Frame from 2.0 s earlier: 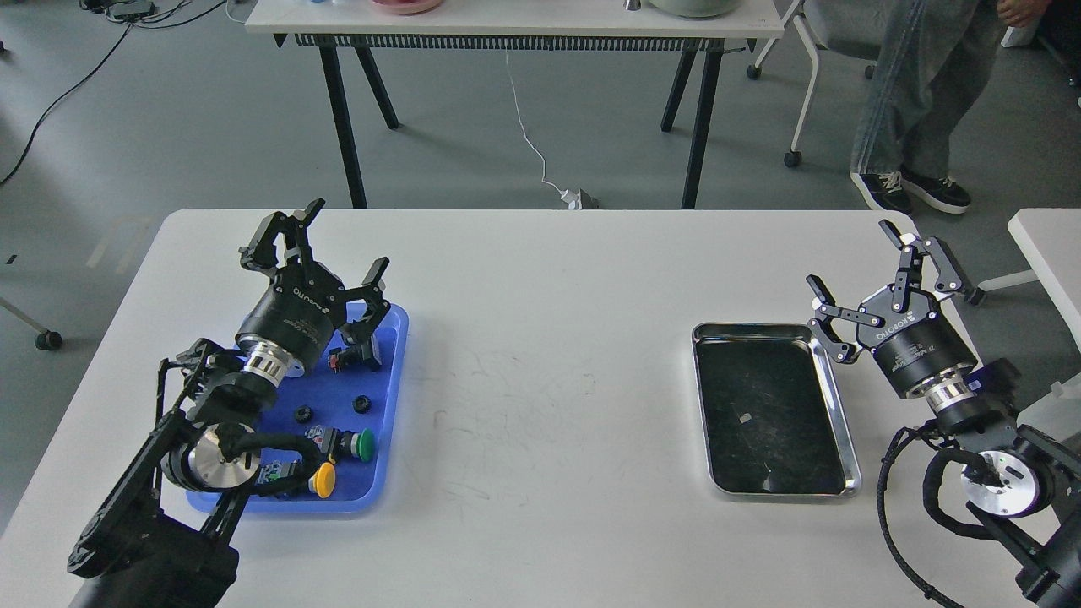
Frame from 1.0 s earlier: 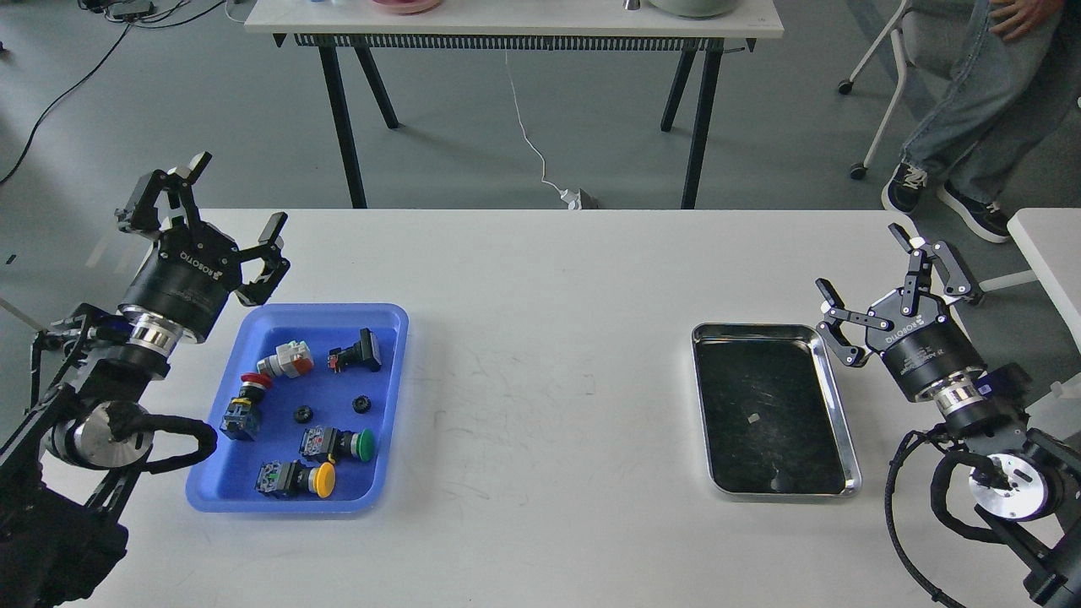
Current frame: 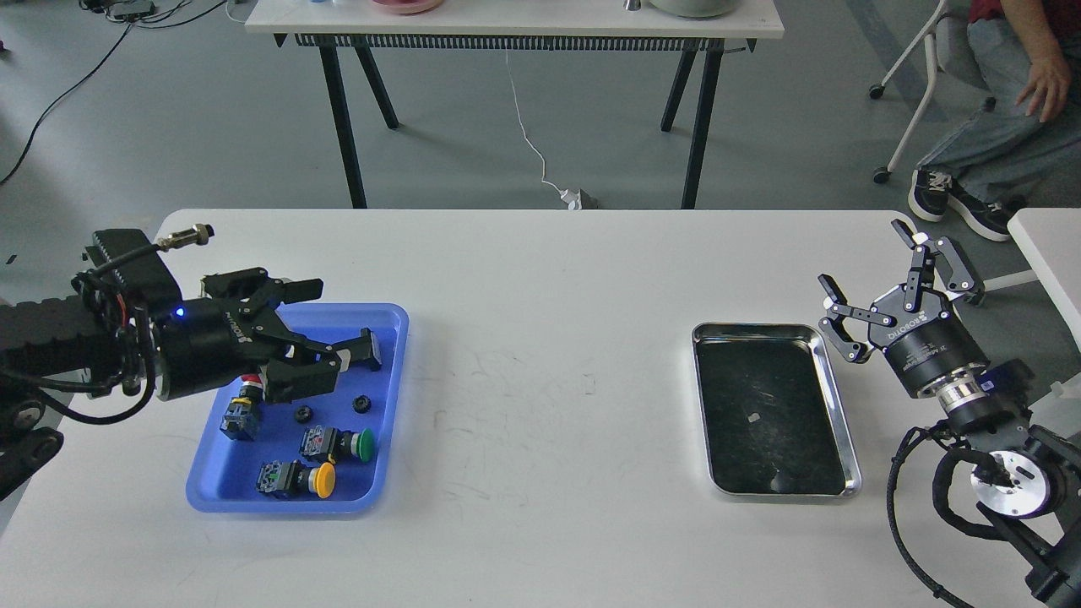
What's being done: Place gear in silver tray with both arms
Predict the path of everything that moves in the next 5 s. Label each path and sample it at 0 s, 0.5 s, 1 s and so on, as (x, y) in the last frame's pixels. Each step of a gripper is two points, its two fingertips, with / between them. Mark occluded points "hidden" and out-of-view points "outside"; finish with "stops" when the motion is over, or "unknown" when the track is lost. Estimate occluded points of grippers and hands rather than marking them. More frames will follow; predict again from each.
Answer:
small black gear: (361, 404) (361, 404) (361, 404) (361, 404) (361, 404) (361, 404) (361, 405) (363, 402) (366, 372) (475, 345) hidden
robot's left gripper: (367, 344)/(323, 292) (364, 375)/(332, 339) (365, 388)/(335, 357) (371, 400)/(343, 370) (373, 402)/(346, 374) (369, 404)/(343, 377) (368, 410)/(347, 388) (367, 401)/(360, 393) (372, 377)/(367, 372) (463, 339)/(459, 330) (590, 364)/(587, 355)
robot's right gripper: (896, 221)/(827, 270) (905, 224)/(837, 273) (908, 223)/(840, 272) (910, 222)/(842, 272) (914, 221)/(845, 271) (919, 220)/(850, 270) (920, 220)/(851, 270) (920, 220)/(851, 271) (923, 221)/(855, 271) (935, 216)/(865, 266) (948, 217)/(878, 268)

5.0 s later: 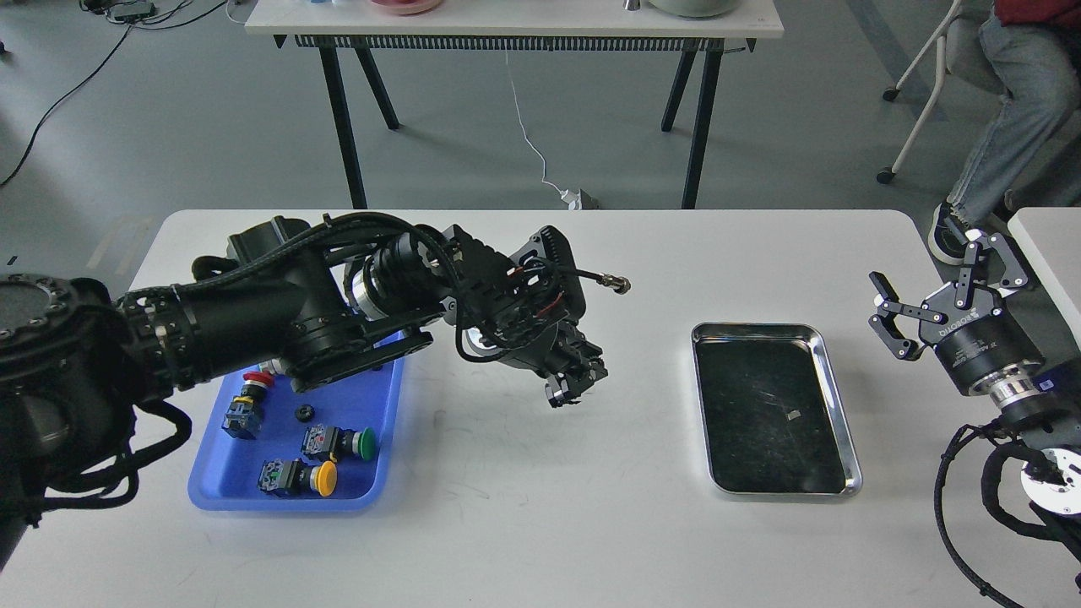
robot's left gripper: (597, 368)/(594, 359) (585, 407)/(583, 398) (577, 448)/(569, 407) (676, 358)/(655, 288) (458, 52)/(463, 105) (260, 139)/(330, 188) (254, 140)/(325, 188) (245, 136)/(318, 184) (238, 140)/(311, 187) stops
robot's right gripper: (949, 217)/(878, 268) (951, 218)/(880, 269) (955, 222)/(885, 273) (1021, 213)/(944, 262) (985, 188)/(929, 247) (692, 261)/(723, 273) (603, 438)/(619, 379) (548, 461)/(556, 411) (559, 454)/(567, 407) (570, 444)/(578, 403) (567, 447)/(575, 409)

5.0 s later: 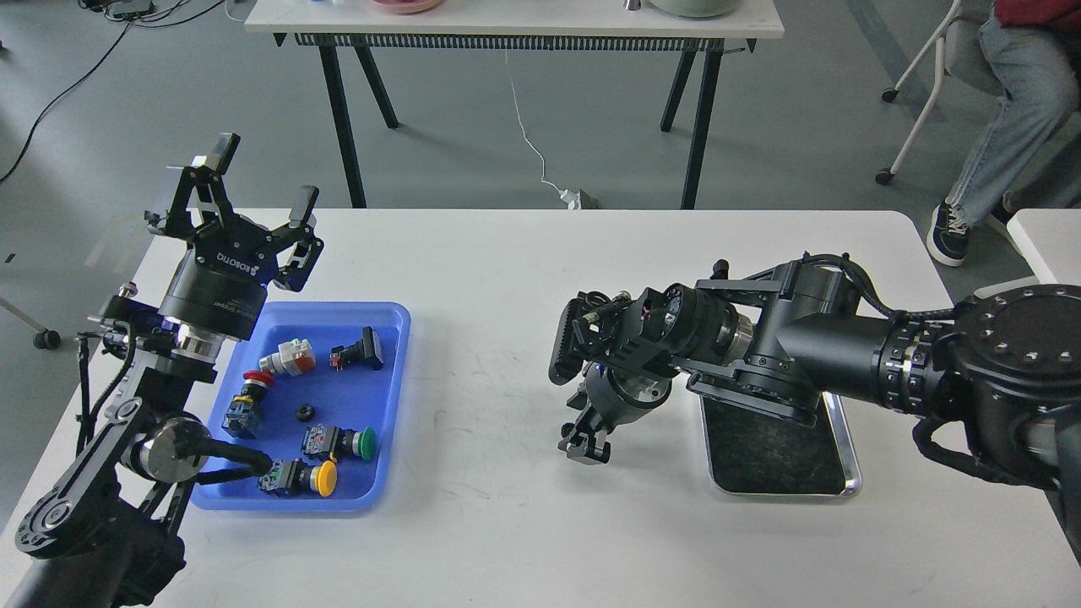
small black gear: (569, 431) (569, 431) (569, 431) (588, 402) (619, 355) (768, 352) (746, 370) stops
robot's left gripper: (232, 138)/(307, 185) (227, 136)/(302, 183) (226, 136)/(302, 183) (224, 134)/(299, 182) (224, 133)/(299, 181) (231, 132)/(307, 180) (228, 134)/(304, 181) (217, 131)/(295, 178) (204, 124)/(283, 172) (259, 112)/(300, 163) (375, 316)/(331, 266)
robot's right gripper: (567, 447)/(575, 409) (569, 451)/(575, 419) (571, 446)/(574, 430) (573, 438)/(573, 437) (611, 364)/(611, 362) (777, 361)/(779, 359) (744, 375)/(747, 372) (747, 381)/(759, 365) (767, 326)/(810, 290) (882, 154)/(868, 217) (940, 189)/(882, 248)

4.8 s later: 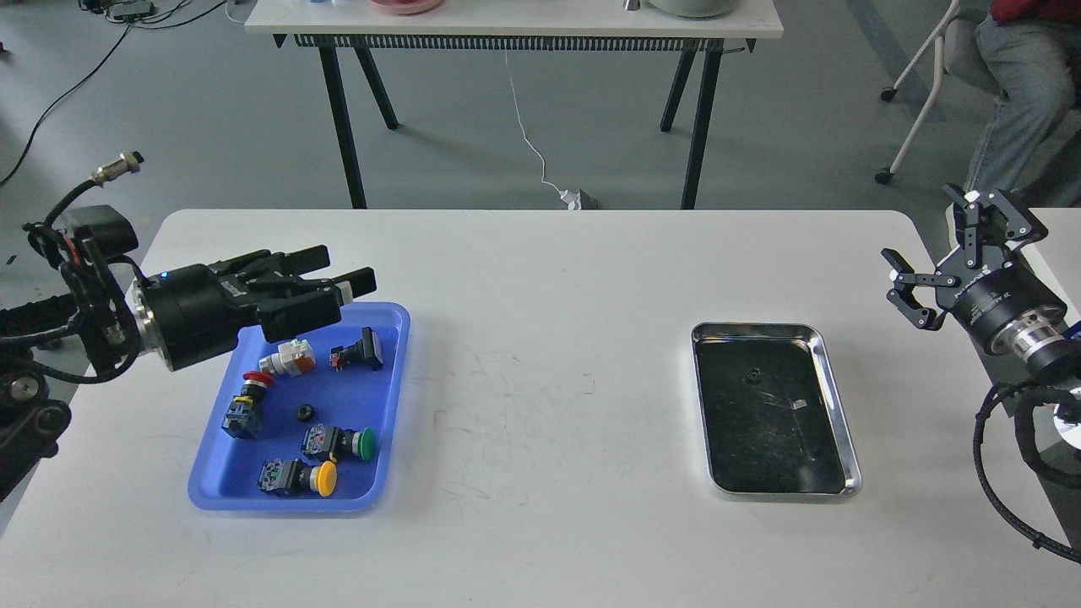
small black gear: (304, 414) (304, 414) (304, 414) (304, 414) (304, 414) (304, 414) (306, 414) (309, 402) (424, 339) hidden hidden
robot's left gripper: (372, 266)/(332, 249) (357, 358)/(328, 308) (340, 382)/(317, 346) (337, 387)/(315, 356) (328, 398)/(304, 371) (325, 414)/(300, 388) (322, 413)/(313, 403) (313, 408)/(308, 403) (411, 339)/(407, 331) (593, 356)/(592, 346) (600, 395)/(599, 386)
robot's right gripper: (948, 183)/(891, 243) (945, 194)/(887, 253) (966, 198)/(906, 257) (968, 201)/(909, 259) (978, 207)/(919, 265) (982, 204)/(922, 262) (989, 199)/(927, 257) (989, 199)/(928, 258) (992, 196)/(930, 255) (997, 162)/(928, 221) (1008, 163)/(939, 222)

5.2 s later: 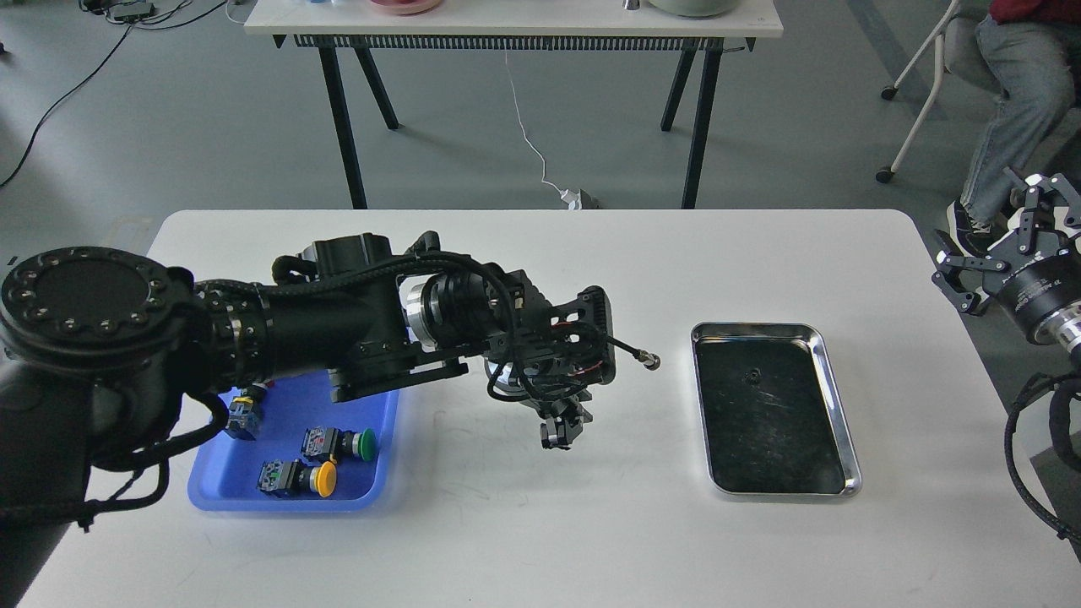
robot's left gripper: (587, 413)/(586, 404) (565, 447)/(564, 432) (583, 464)/(583, 400) (754, 263)/(707, 232) (383, 50)/(435, 116) (268, 33)/(350, 93) (232, 19)/(320, 79) (199, 12)/(293, 71) (193, 12)/(289, 71) (179, 14)/(277, 72) (167, 17)/(267, 73)
robot's right gripper: (1009, 166)/(940, 225) (1008, 168)/(940, 227) (1003, 171)/(936, 230) (997, 166)/(930, 225) (992, 161)/(925, 221) (902, 37)/(842, 112) (639, 104)/(671, 141) (552, 314)/(592, 266) (510, 396)/(541, 344) (525, 458)/(536, 399) (552, 479)/(558, 419)

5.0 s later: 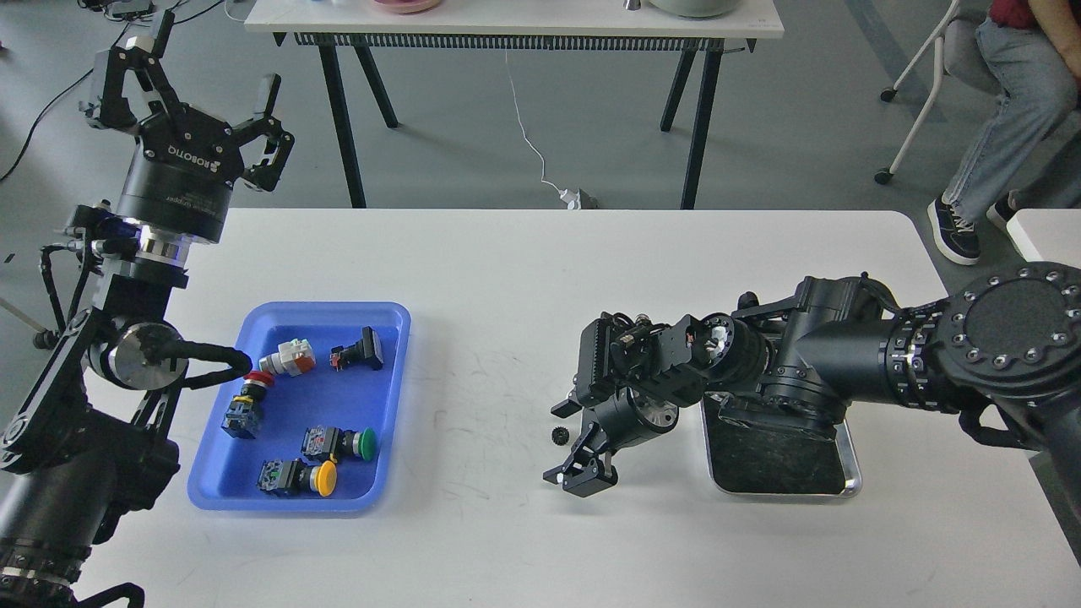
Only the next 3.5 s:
small black gear: (559, 436) (557, 444) (557, 444) (550, 433) (563, 378) (740, 379) (783, 417) (770, 421)
robot's right gripper: (552, 479)/(559, 419) (546, 481)/(552, 434) (549, 466)/(553, 437) (549, 456)/(550, 447) (501, 390)/(502, 380) (770, 411)/(772, 399) (793, 440)/(798, 420) (756, 450)/(775, 394)

